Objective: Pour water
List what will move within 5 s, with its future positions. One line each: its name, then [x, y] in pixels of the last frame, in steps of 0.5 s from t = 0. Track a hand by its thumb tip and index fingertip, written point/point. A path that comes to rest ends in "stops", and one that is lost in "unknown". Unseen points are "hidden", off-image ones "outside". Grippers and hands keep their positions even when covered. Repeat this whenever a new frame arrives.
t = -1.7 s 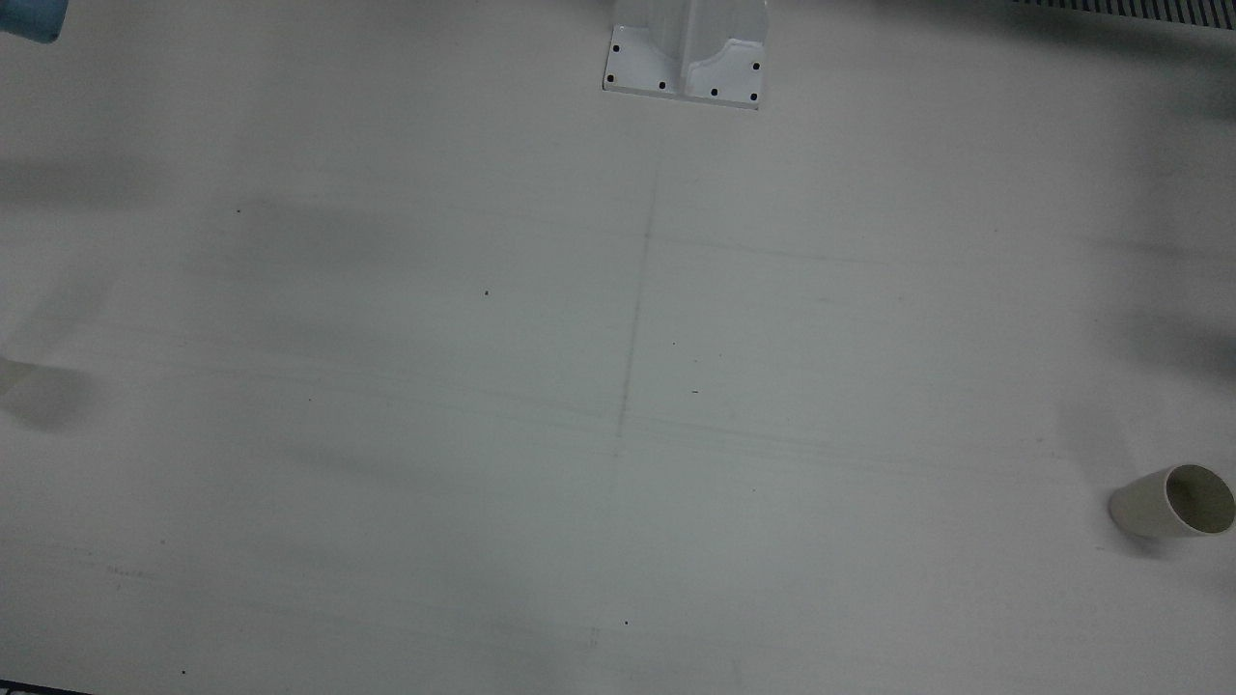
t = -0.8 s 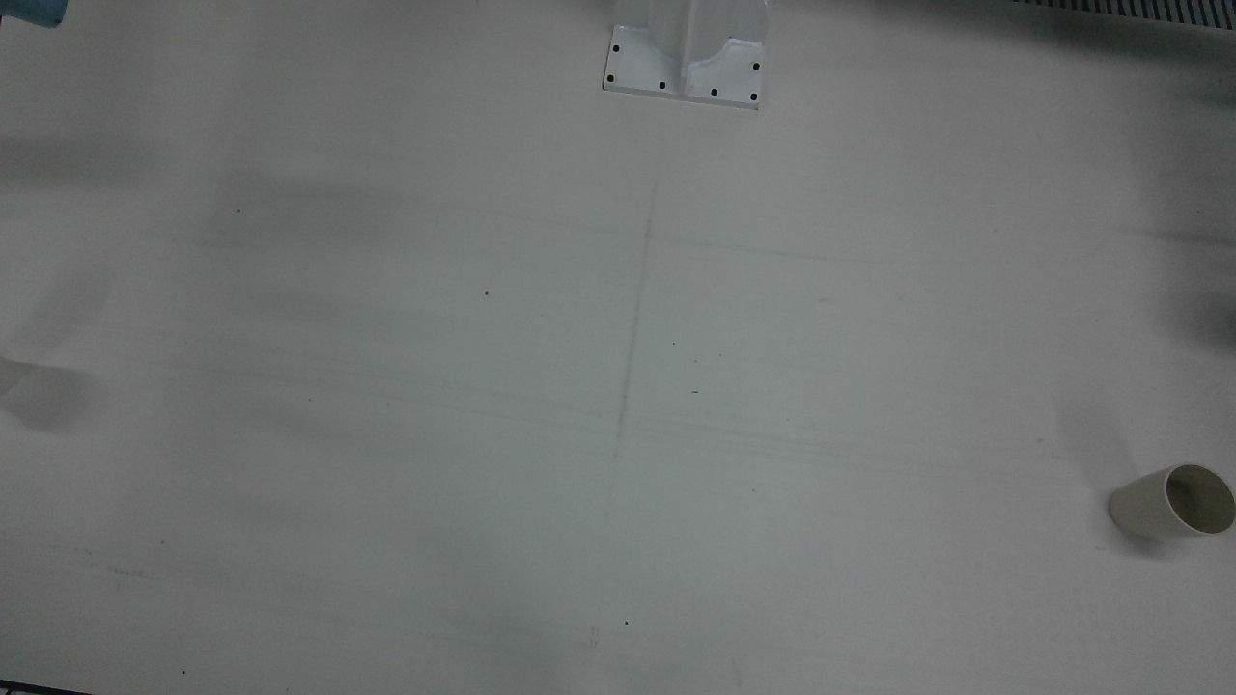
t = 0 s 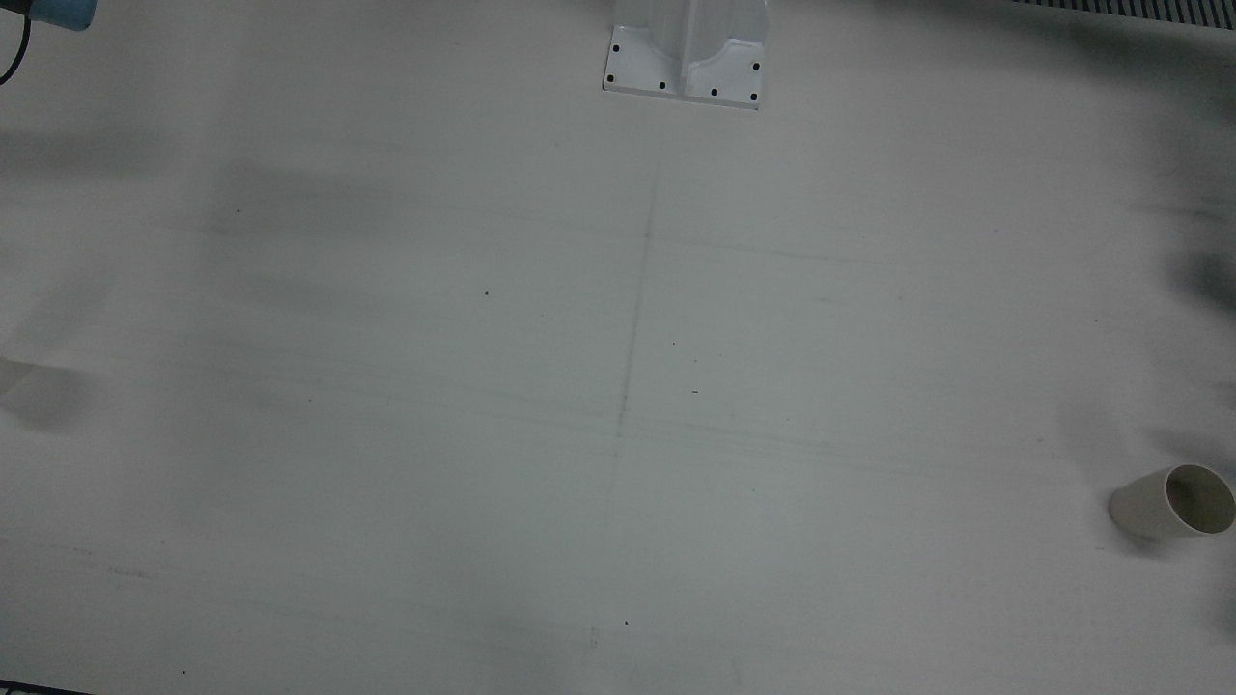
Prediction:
single paper cup: [1172, 504] [1172, 504] [1172, 504] [1171, 504] [1170, 504] [1180, 498] [1188, 495] [1195, 497] [1203, 494] [1206, 485] [1213, 477]
right robot hand: outside [1205, 415]/[1232, 541] [1192, 417]/[1208, 540] [1172, 421]/[1171, 539] [1152, 425]/[1135, 539] [1152, 432]/[1148, 529] [1152, 443]/[1157, 523] [1157, 451]/[1165, 524] [1166, 445]/[1175, 523] [1170, 433]/[1177, 518] [1181, 425]/[1190, 510]

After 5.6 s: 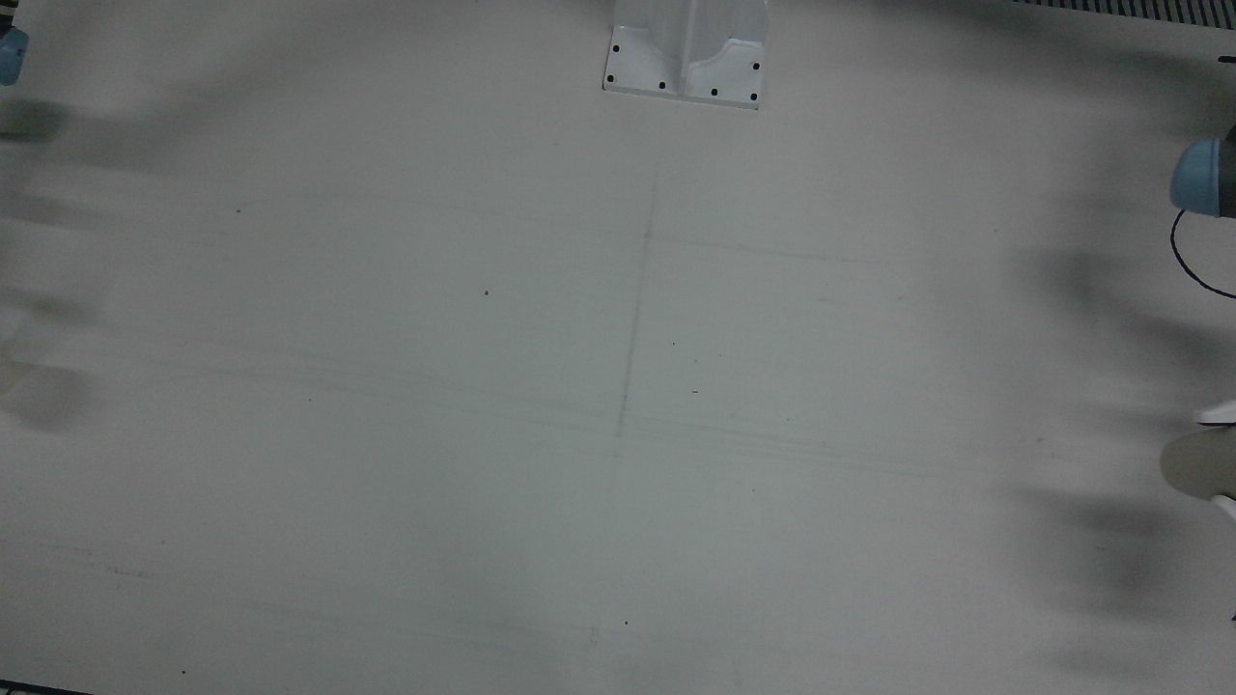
single paper cup: [1226, 469] [1229, 476] [1231, 482] [1232, 486] [1232, 486] [1233, 490] [1234, 484] [1234, 470] [1234, 457] [1082, 408] [924, 356]
right robot hand: [1197, 419]/[1215, 498] [1203, 428]/[1217, 500] [1209, 438]/[1219, 501] [1213, 444]/[1220, 502] [1213, 444]/[1219, 502] [1218, 447]/[1222, 503] [1221, 438]/[1225, 494] [1223, 422]/[1226, 477] [1224, 406]/[1226, 461] [1069, 360]/[1041, 420] [912, 310]/[854, 375]

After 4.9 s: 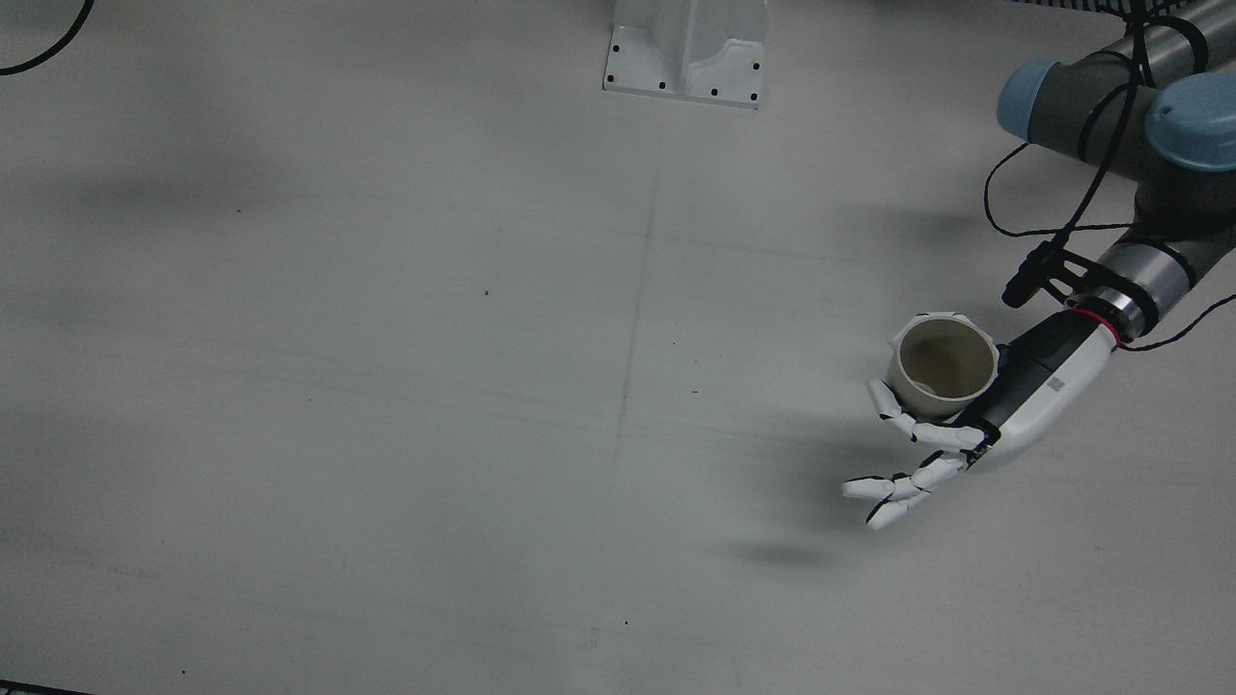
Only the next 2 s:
single paper cup: [942, 365] [812, 304] [682, 243] [682, 246] [723, 270]
stack of white paper cups: hidden hidden [494, 141] [373, 133] [213, 122]
left robot hand: outside outside [518, 170]/[539, 212] [410, 174]/[412, 193] [268, 180]/[245, 169]
right robot hand: [927, 319]/[871, 384] [820, 261]/[749, 318] [713, 203]/[628, 251] [715, 207]/[631, 254] [750, 230]/[673, 279]

